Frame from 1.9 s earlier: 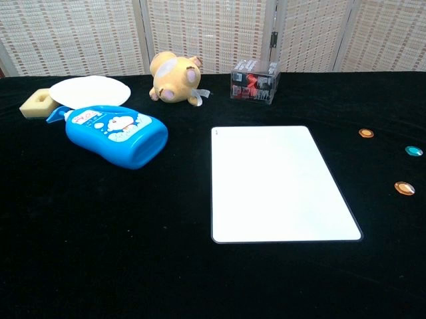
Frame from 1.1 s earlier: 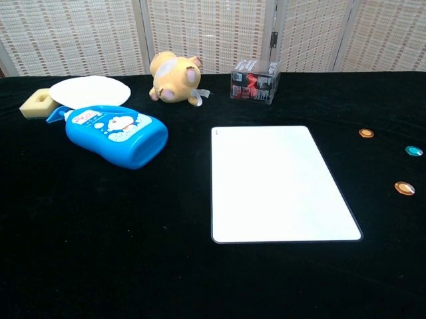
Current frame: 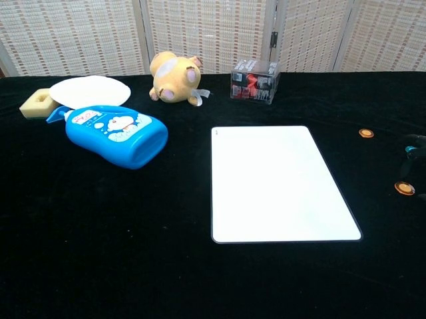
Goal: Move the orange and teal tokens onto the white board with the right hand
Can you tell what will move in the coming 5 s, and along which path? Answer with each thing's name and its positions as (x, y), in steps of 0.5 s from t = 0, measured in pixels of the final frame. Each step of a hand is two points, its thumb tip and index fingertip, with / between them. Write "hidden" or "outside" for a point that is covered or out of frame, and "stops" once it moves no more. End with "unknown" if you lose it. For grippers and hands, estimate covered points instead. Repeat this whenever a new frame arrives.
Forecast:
orange token: (405, 189) (405, 189) (404, 189) (377, 176) (305, 184) (272, 209) stops
right robot hand: (419, 196)/(401, 177) (415, 197)/(400, 181) (409, 197)/(397, 182) (381, 185)/(368, 170) (311, 192)/(295, 177) (290, 202)/(268, 182) (338, 149)/(319, 125) (360, 131)/(347, 108) (369, 136)/(359, 119) (373, 138)/(363, 126) (370, 139)/(362, 128)

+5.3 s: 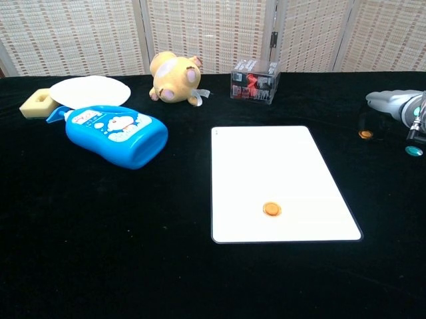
orange token: (365, 134) (357, 133) (335, 149) (312, 186) (299, 203) (291, 205) stops
right robot hand: (369, 140)/(361, 129) (360, 139)/(351, 128) (339, 156)/(327, 145) (318, 195)/(301, 182) (307, 211)/(288, 198) (307, 199)/(284, 183) (359, 177)/(334, 157) (425, 167)/(405, 150) outside outside outside

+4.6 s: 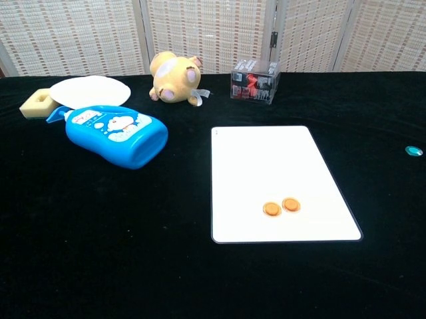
teal token: hidden hidden (372, 158) (296, 166) (261, 172) (258, 175) stops
teal token: (414, 151) (414, 151) (414, 151) hidden hidden (414, 151) (414, 151) (414, 151) (414, 151) (415, 151) (385, 141)
right robot hand: outside outside (375, 167)/(363, 153) (299, 174)/(288, 161) (265, 175)/(253, 163) (294, 153)/(278, 137) (356, 143)/(341, 124) (412, 150)/(401, 134) (417, 158)/(407, 145) (417, 158)/(407, 146) (387, 148)/(377, 136)

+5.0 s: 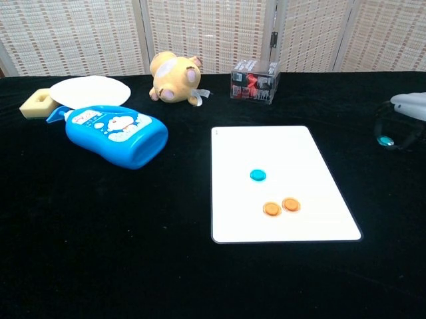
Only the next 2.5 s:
teal token: (385, 141) (331, 155) (287, 167) (282, 172) (280, 175) (280, 175)
right robot hand: (387, 148)/(377, 136) (334, 163)/(323, 152) (290, 176)/(278, 165) (288, 171)/(272, 156) (343, 137)/(322, 98) (420, 104)/(400, 39)

